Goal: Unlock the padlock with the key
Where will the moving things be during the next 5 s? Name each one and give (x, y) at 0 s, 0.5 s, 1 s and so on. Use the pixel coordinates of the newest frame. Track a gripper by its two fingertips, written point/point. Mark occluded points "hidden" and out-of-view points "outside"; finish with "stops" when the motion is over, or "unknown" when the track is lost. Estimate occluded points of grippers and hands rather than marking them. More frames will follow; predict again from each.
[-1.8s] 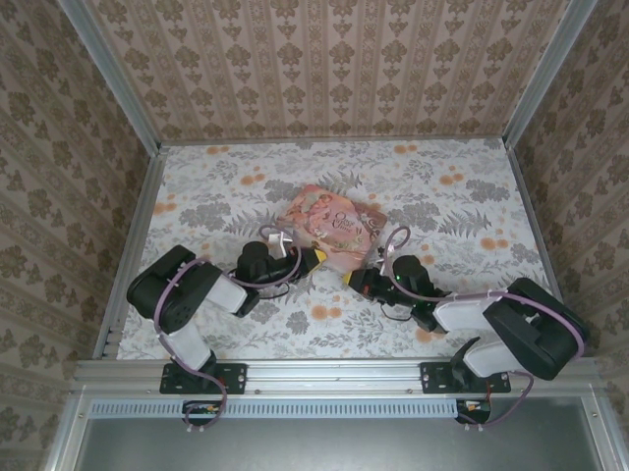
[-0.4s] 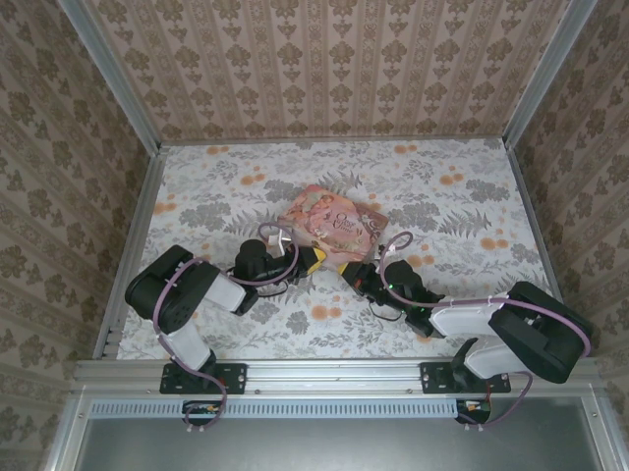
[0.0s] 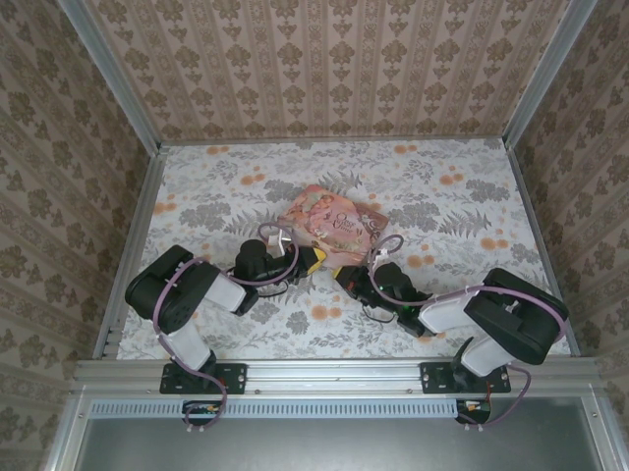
pink illustrated box: (332, 228) (332, 228) (332, 228) (332, 227) (331, 226) (329, 223) (326, 220) (323, 218) (319, 215) stops
robot's right gripper: (334, 273)/(335, 273) (331, 268)/(332, 268) (330, 265)/(331, 266) (331, 265)/(331, 265) (331, 263)/(331, 263) (330, 262)/(330, 262) (329, 258)/(329, 259) (324, 254)/(325, 255) stops

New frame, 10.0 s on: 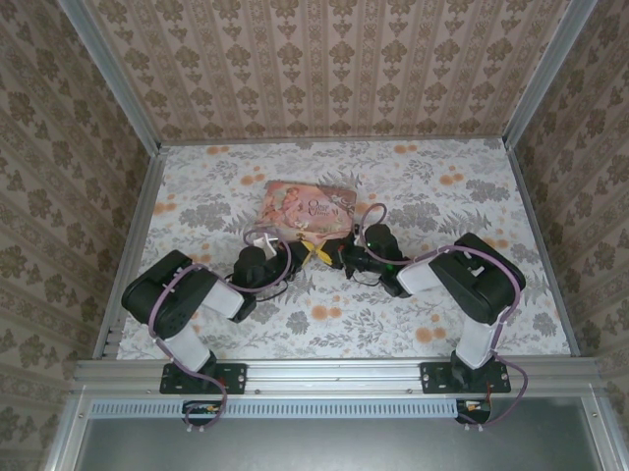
pink illustrated box: (307, 213) (304, 211) (304, 211) (303, 209) (295, 207) (298, 208) (310, 210) (323, 218) (332, 228) stops
small padlock with key: (310, 250) (308, 250) (308, 250) (307, 249) (302, 245) (303, 245) (309, 249) (316, 256) (319, 263) stops
robot's left gripper: (313, 249)/(313, 248) (310, 249)/(310, 248) (309, 250)/(310, 249) (309, 249)/(310, 248) (304, 241)/(304, 240) (306, 241)/(307, 240) (315, 248)/(315, 247) (319, 260)/(319, 259) (321, 265)/(322, 264) stops
robot's right gripper: (316, 250)/(316, 250) (312, 249)/(312, 249) (312, 249)/(312, 250) (312, 248)/(312, 248) (305, 239)/(305, 240) (307, 237)/(309, 246) (319, 241)/(323, 255) (325, 256)/(330, 262) (337, 276)/(344, 276) (331, 288)/(339, 283) (327, 298)/(336, 286)

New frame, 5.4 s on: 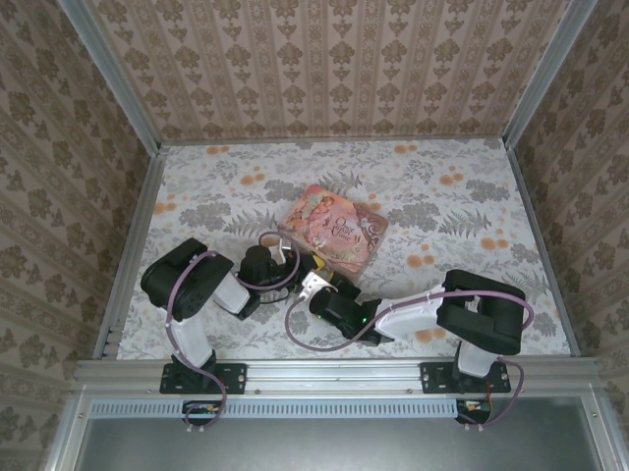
pink illustrated box: (332, 229) (332, 228) (331, 225) (332, 224) (331, 222) (328, 218) (325, 212) (322, 207) stops
small padlock with key: (317, 263) hidden hidden (319, 261) (319, 261) (320, 257) (321, 251) (322, 245) stops
robot's left gripper: (322, 266)/(323, 265) (322, 264)/(323, 263) (321, 262)/(322, 261) (324, 261)/(324, 260) (324, 264)/(325, 263) (318, 277)/(322, 269) (299, 237)/(311, 228) (255, 203)/(274, 190) (254, 207)/(274, 193) (256, 202)/(276, 188) (256, 199)/(276, 186)
robot's right gripper: (324, 286)/(332, 275) (326, 273)/(333, 265) (330, 265)/(330, 265) (321, 273)/(334, 264) (334, 276)/(348, 273) (338, 244)/(350, 246) (345, 236)/(355, 241) (331, 251)/(342, 254) (320, 247)/(331, 248) (319, 245)/(330, 244) (320, 244)/(326, 244)

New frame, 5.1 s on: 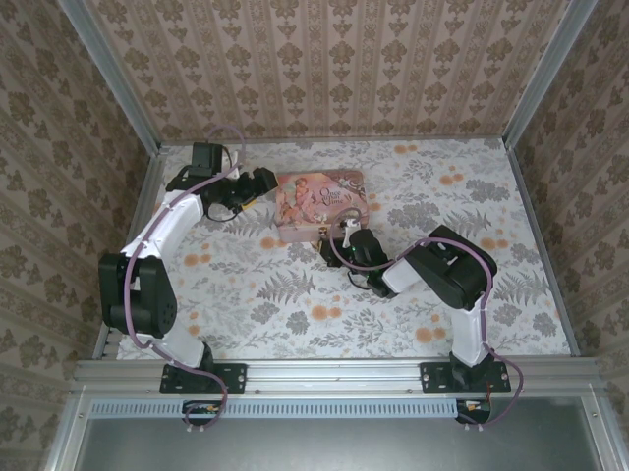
pink illustrated box: (321, 206) (325, 208) (329, 210) (333, 211) (338, 209) (342, 207) (345, 204) (348, 203) (353, 201) (355, 200) (358, 196)
small padlock with key: (322, 242) (327, 245) (333, 245) (336, 245) (342, 242) (348, 239) (353, 235) (357, 233) (365, 229) (369, 227) (372, 221)
robot's left gripper: (256, 199)/(276, 186) (260, 199)/(284, 191) (269, 217)/(296, 218) (273, 225)/(301, 230) (279, 224)/(305, 229) (286, 223)/(311, 227) (289, 221)/(314, 226) (294, 220)/(318, 225) (298, 219)/(322, 224) (300, 218)/(323, 223) (303, 216)/(325, 221)
robot's right gripper: (322, 244)/(325, 244) (329, 246)/(330, 246) (333, 248)/(334, 248) (336, 248)/(337, 248) (342, 244)/(342, 245) (349, 242)/(350, 242) (350, 238)/(351, 239) (357, 235)/(357, 236) (365, 232)/(366, 232) (370, 231)/(371, 231) (373, 222)/(374, 223)

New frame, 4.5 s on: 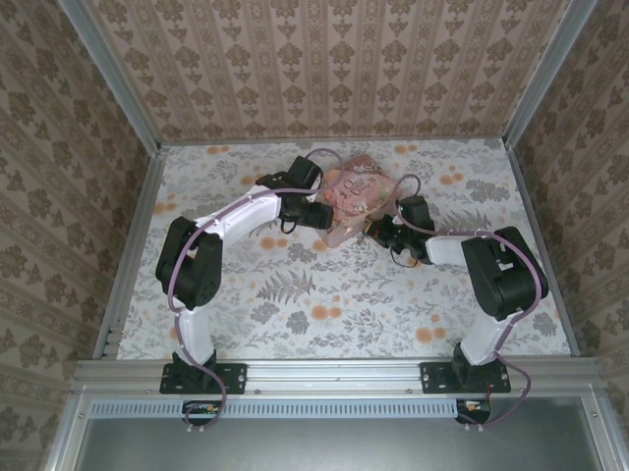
pink illustrated box: (355, 200) (358, 196) (359, 196) (362, 194) (372, 183) (366, 192) (365, 200) (368, 202) (370, 202) (373, 201) (376, 200)
small padlock with key: (369, 227) (372, 221) (374, 221) (378, 218) (393, 206) (381, 222) (375, 233) (378, 235) (380, 234) (384, 233) (387, 232)
robot's left gripper: (300, 218)/(323, 223) (303, 216)/(325, 221) (304, 216)/(326, 221) (307, 216)/(328, 220) (287, 243)/(308, 250) (290, 212)/(314, 219) (315, 204)/(337, 215) (317, 205)/(338, 218) (322, 205)/(342, 218) (324, 205)/(343, 219) (329, 205)/(348, 218)
robot's right gripper: (370, 231)/(370, 231) (373, 222)/(374, 222) (374, 222)/(375, 222) (379, 219)/(380, 220) (394, 206)/(395, 207) (381, 224)/(381, 225) (374, 239)/(374, 240) (377, 239)/(378, 239) (382, 238)/(382, 239) (382, 236)/(382, 237) (388, 236)/(388, 236)

